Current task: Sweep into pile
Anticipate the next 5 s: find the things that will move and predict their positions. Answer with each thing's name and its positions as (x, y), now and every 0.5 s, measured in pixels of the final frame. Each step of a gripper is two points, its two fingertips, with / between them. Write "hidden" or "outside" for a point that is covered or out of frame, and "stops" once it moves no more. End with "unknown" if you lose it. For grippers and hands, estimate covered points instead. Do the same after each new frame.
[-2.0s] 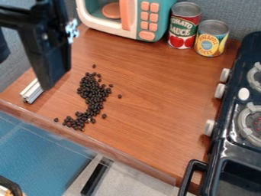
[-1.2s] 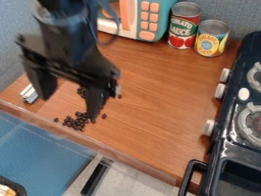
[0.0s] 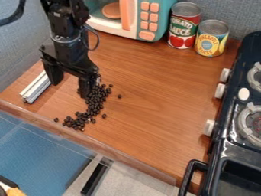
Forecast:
silver aluminum bar: (44, 80) (44, 80) (44, 80) (44, 80) (44, 80) (44, 80) (45, 80) (46, 81) (52, 84) (61, 88) (69, 90)
black robot gripper: (56, 85)/(84, 98) (46, 77)/(73, 88) (35, 70)/(62, 79) (31, 73)/(56, 83) (31, 75)/(55, 84) (32, 80)/(49, 87) (33, 83)/(46, 89) (35, 84)/(47, 90) (41, 86)/(54, 93) (50, 91)/(64, 97) (58, 93)/(71, 99)

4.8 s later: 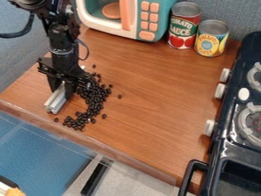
silver aluminum bar: (66, 89) (74, 90) (82, 92) (94, 96) (106, 99) (113, 103) (97, 90) (91, 78) (86, 69) (82, 64) (78, 59)
dark coffee beans: (89, 101) (91, 101) (94, 103) (102, 106) (111, 108) (118, 111) stops
black robot gripper: (55, 92)/(68, 98) (63, 94)/(77, 100) (71, 96)/(86, 102) (84, 100)/(98, 105) (97, 104)/(111, 109) (103, 108)/(118, 113) (87, 96)/(103, 101) (81, 84)/(96, 89) (76, 75)/(90, 79) (72, 70)/(86, 74) (68, 64)/(82, 69)

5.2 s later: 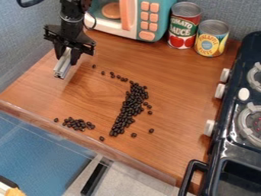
silver aluminum bar: (70, 54) (78, 63) (80, 65) (83, 66) (94, 72) (108, 77) (116, 80) (123, 85) (117, 84) (103, 78) (94, 75)
black robot gripper: (59, 59)/(73, 65) (68, 65)/(79, 72) (70, 66)/(80, 74) (73, 68)/(83, 75) (83, 74)/(93, 82) (98, 78)/(107, 87) (106, 81)/(115, 90) (112, 86)/(122, 95) (106, 86)/(116, 94) (92, 81)/(104, 89) (84, 78)/(96, 85)

